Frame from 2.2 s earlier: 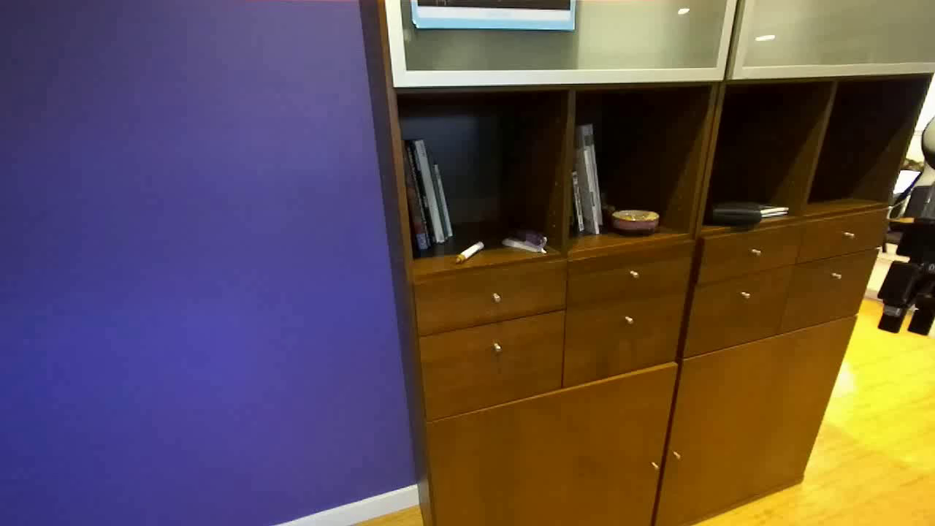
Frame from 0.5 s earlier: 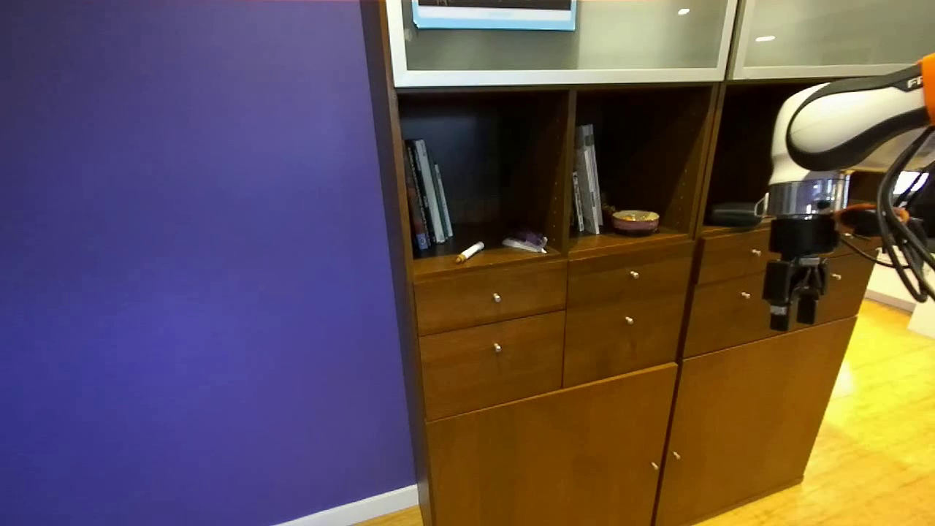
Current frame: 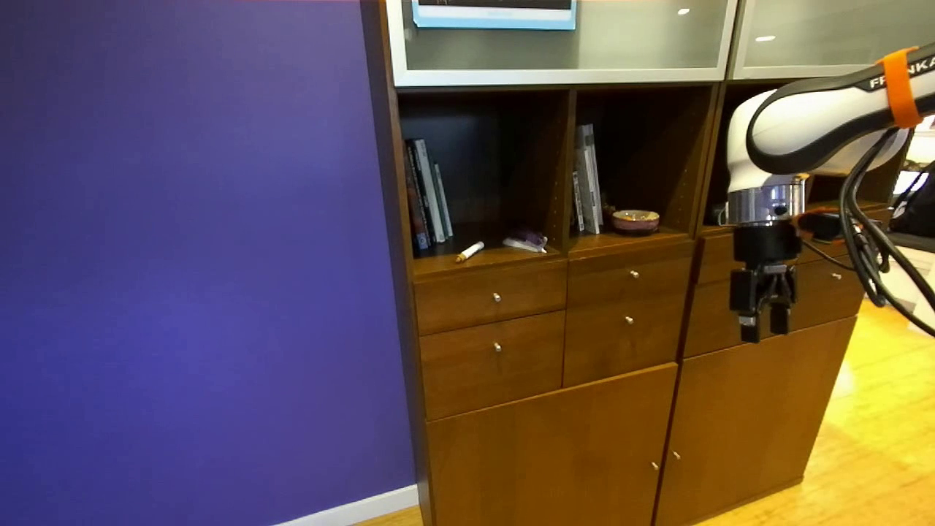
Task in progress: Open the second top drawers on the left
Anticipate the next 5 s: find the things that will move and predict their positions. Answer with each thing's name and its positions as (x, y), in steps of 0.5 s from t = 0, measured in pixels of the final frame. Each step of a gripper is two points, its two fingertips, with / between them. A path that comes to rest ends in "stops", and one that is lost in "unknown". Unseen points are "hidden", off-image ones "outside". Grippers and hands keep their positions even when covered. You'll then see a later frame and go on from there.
gripper: (780, 332)/(752, 341) (749, 337)/(721, 346) (659, 370)/(623, 383) (602, 362)/(563, 371) (568, 351)/(527, 355) (565, 349)/(524, 353) (541, 354)/(503, 359) (525, 346)/(488, 351) (512, 346)/(486, 349) (502, 350)/(492, 351) (501, 350)/(494, 351)

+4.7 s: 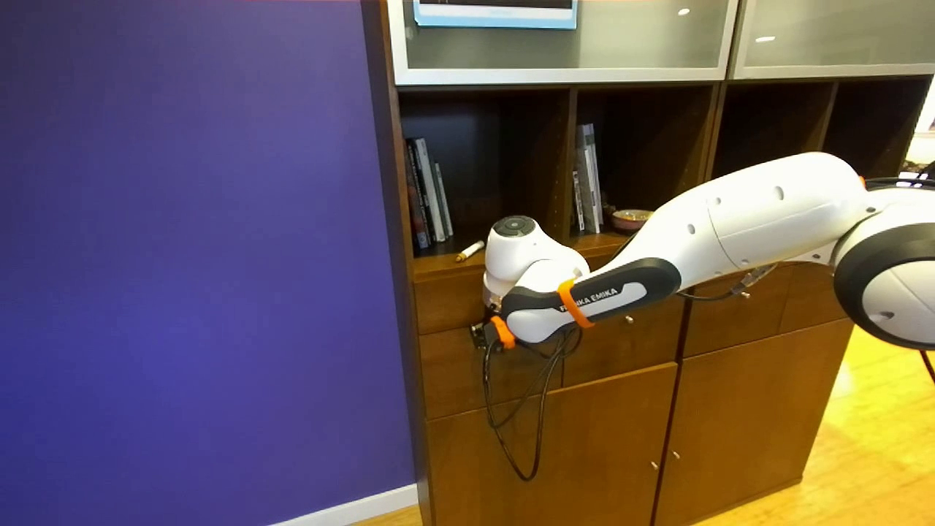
brown wooden drawer with metal knob: (494, 364) (495, 367) (507, 382) (515, 393) (519, 397) (519, 397) (519, 397) (520, 398) (523, 401) stops
gripper: (501, 350)/(494, 351) (502, 351)/(495, 353) (520, 375)/(512, 376) (541, 394)/(534, 395) (555, 369)/(531, 371) (568, 328)/(525, 331) (568, 345)/(527, 350) (572, 358)/(531, 365) (585, 365)/(543, 373) (592, 322)/(549, 326) (646, 304)/(605, 315)

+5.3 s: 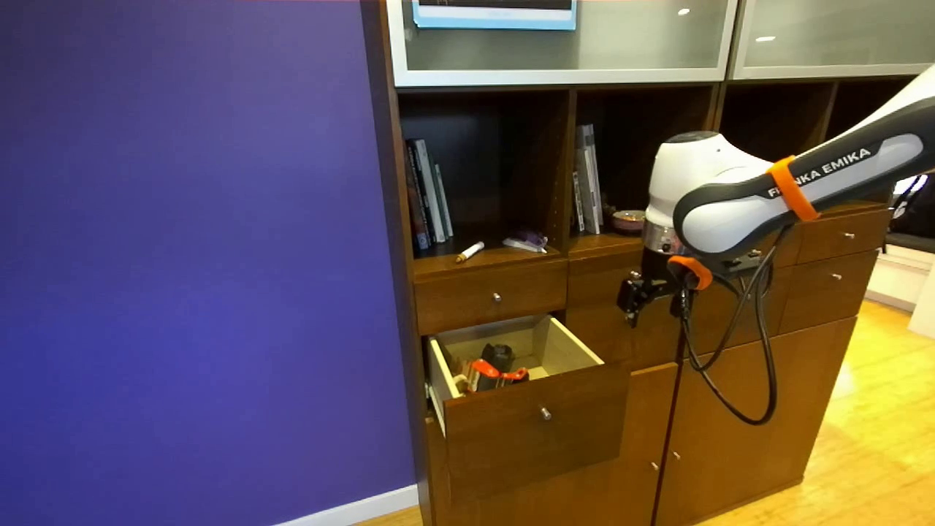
brown wooden drawer with metal knob: (622, 339) (622, 339) (622, 339) (622, 339) (622, 339) (622, 339) (622, 339) (628, 343) (641, 351) (650, 357) (654, 359)
gripper: (672, 313)/(632, 324) (677, 311)/(637, 319) (685, 313)/(651, 322) (671, 317)/(640, 323) (652, 317)/(629, 322) (645, 320)/(626, 324) (635, 322)/(628, 323) (636, 324)/(631, 325) (661, 338)/(656, 339) (686, 355)/(680, 356) (699, 345)/(679, 348)

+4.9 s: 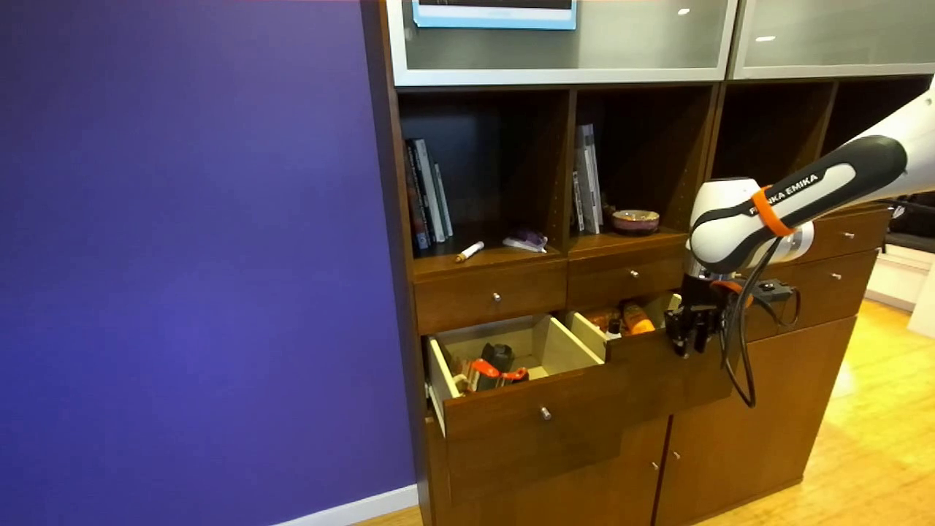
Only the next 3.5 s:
brown wooden drawer with metal knob: (654, 359) (648, 356) (643, 353) (642, 351) (649, 357) (666, 367) stops
gripper: (698, 350)/(681, 353) (693, 302)/(658, 306) (676, 303)/(642, 306) (667, 310)/(635, 314) (682, 320)/(648, 324) (713, 337)/(675, 342) (720, 333)/(680, 337) (710, 290)/(671, 292)

